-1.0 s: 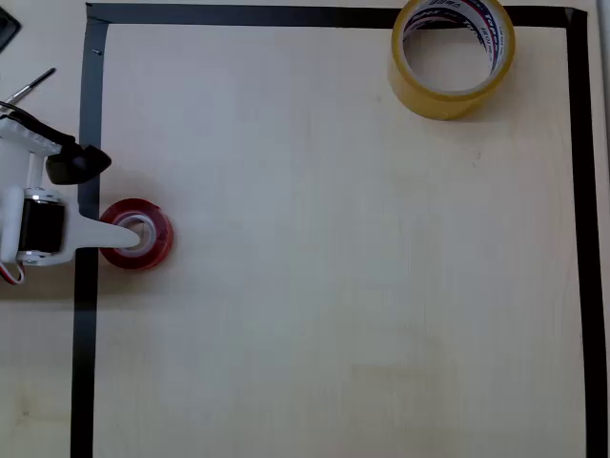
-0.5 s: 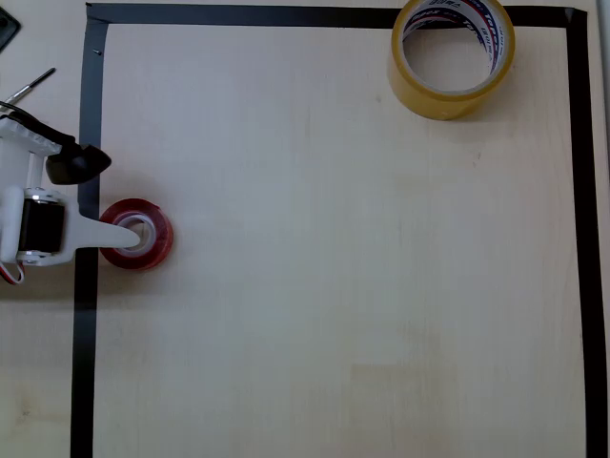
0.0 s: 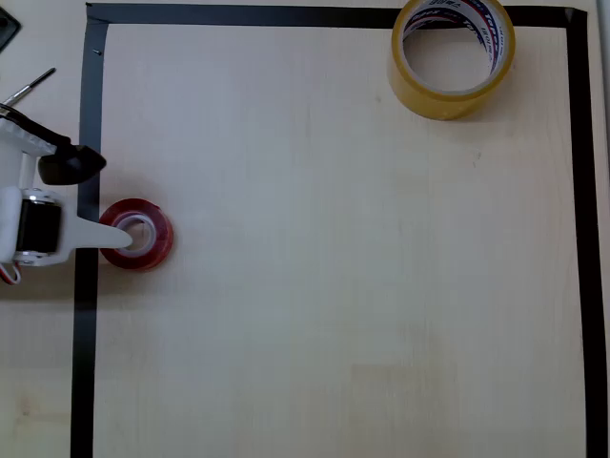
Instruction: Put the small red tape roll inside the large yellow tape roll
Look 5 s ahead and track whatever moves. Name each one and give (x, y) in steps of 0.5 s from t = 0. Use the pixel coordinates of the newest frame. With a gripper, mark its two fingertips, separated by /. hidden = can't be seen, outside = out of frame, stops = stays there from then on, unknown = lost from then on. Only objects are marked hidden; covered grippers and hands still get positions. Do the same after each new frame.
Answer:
small red tape roll: (136, 234) (136, 234) (136, 234) (136, 234) (136, 234) hidden hidden (153, 211) (201, 138) (268, 65) (346, 40)
gripper: (125, 242)/(125, 242) (84, 236)/(84, 236) (84, 239)/(84, 239) (99, 234)/(123, 235) (118, 241)/(149, 244) (140, 243)/(171, 246) (155, 241)/(164, 242) (159, 204)/(168, 203) (228, 119)/(235, 115) (291, 54)/(297, 49) (381, 18)/(387, 13)

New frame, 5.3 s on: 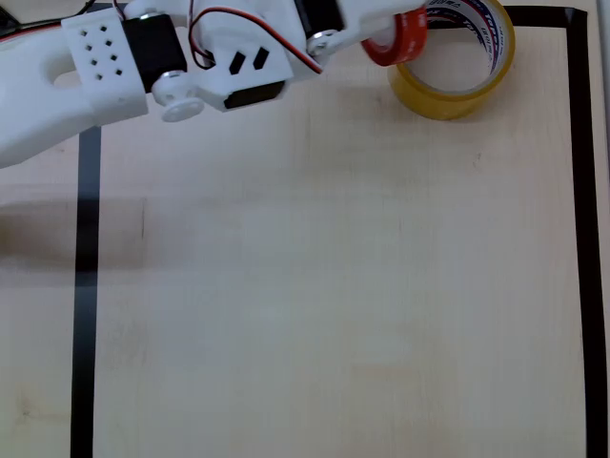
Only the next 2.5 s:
small red tape roll: (393, 26) (421, 28) (453, 37) (462, 51) (441, 56) (441, 56)
gripper: (423, 5)/outside (449, 7)/(455, 2) (478, 20)/(484, 16) (482, 28)/(509, 10) (349, 119)/(361, 115) (181, 204)/(181, 204)

